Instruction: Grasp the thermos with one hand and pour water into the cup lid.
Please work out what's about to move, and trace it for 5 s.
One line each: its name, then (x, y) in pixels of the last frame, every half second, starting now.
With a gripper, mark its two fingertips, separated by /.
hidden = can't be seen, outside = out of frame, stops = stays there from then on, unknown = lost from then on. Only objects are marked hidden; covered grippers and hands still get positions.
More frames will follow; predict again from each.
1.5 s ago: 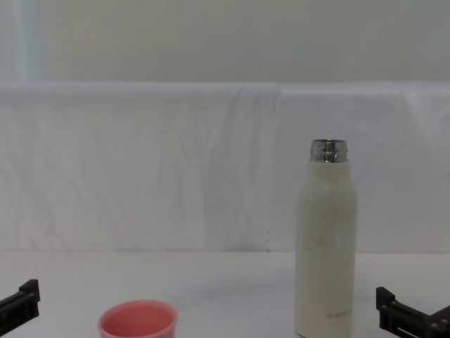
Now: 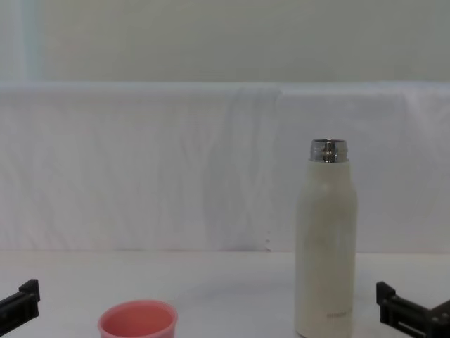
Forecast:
right gripper: (382, 292)/(449, 274) (379, 279)/(445, 261) (375, 267)/(440, 248) (361, 261)/(423, 244) (343, 258)/(402, 243) (326, 255)/(381, 242) (320, 247)/(374, 235) (314, 240)/(367, 229) (309, 235)/(362, 225) (307, 235)/(359, 226) (304, 235)/(355, 226)

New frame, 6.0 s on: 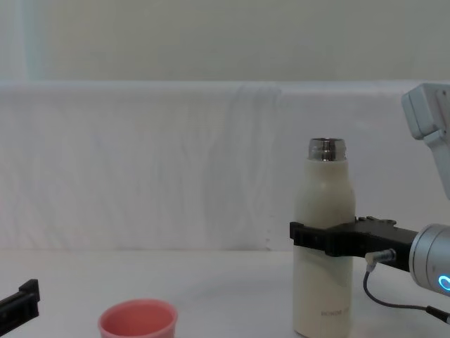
cream thermos bottle: (324, 244) (325, 243) (327, 242) (325, 242) (323, 242) (323, 242) (333, 232) (343, 217) (333, 228) (323, 240) (310, 250)
right gripper: (294, 230)/(345, 222) (292, 232)/(343, 224) (294, 230)/(344, 223) (292, 229)/(342, 222) (291, 228)/(340, 221) (290, 228)/(340, 221) (298, 218)/(351, 210) (304, 211)/(364, 195) (295, 232)/(351, 200) (286, 252)/(337, 205) (275, 271)/(320, 209)

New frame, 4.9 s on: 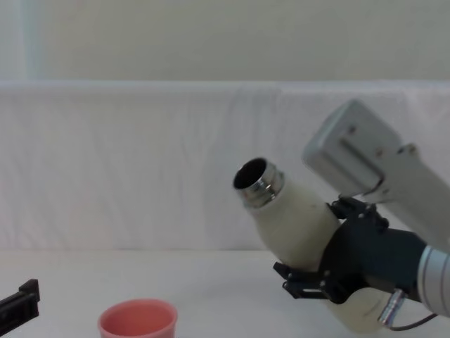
cream thermos bottle: (314, 249) (294, 257) (277, 261) (268, 262) (265, 265) (261, 267) (253, 269) (249, 267) (253, 262) (255, 261) (257, 260)
right gripper: (278, 268)/(326, 209) (261, 279)/(295, 209) (248, 285)/(272, 211) (245, 288)/(262, 214) (247, 291)/(257, 217) (247, 294)/(252, 220) (241, 298)/(244, 223) (237, 296)/(237, 221) (238, 295)/(237, 219) stops

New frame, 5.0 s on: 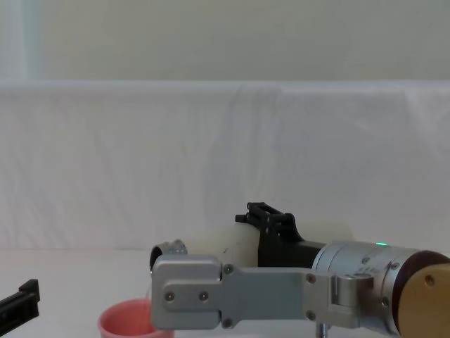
cream thermos bottle: (257, 260) (255, 258) (253, 258) (256, 256) (282, 232) (314, 204) (302, 215) (275, 235) (261, 251) (259, 262) (260, 267)
right gripper: (241, 294)/(239, 218) (240, 292)/(237, 217) (239, 293)/(236, 217) (242, 286)/(242, 211) (257, 254)/(281, 194) (275, 216)/(326, 174) (263, 214)/(322, 194) (237, 225)/(297, 214) (223, 239)/(282, 229) (220, 251)/(280, 238) (221, 256)/(281, 243)

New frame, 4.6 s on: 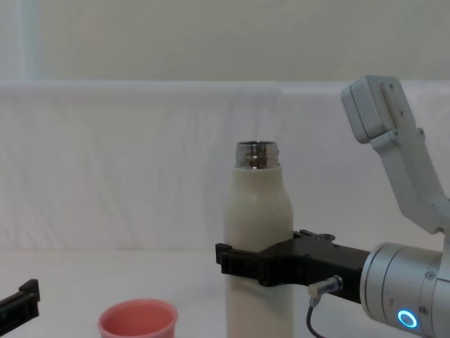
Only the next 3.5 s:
right gripper: (220, 253)/(280, 240) (221, 257)/(281, 244) (221, 256)/(283, 242) (225, 256)/(288, 241) (229, 256)/(293, 239) (241, 260)/(304, 241) (262, 277)/(325, 254) (277, 307)/(342, 280)

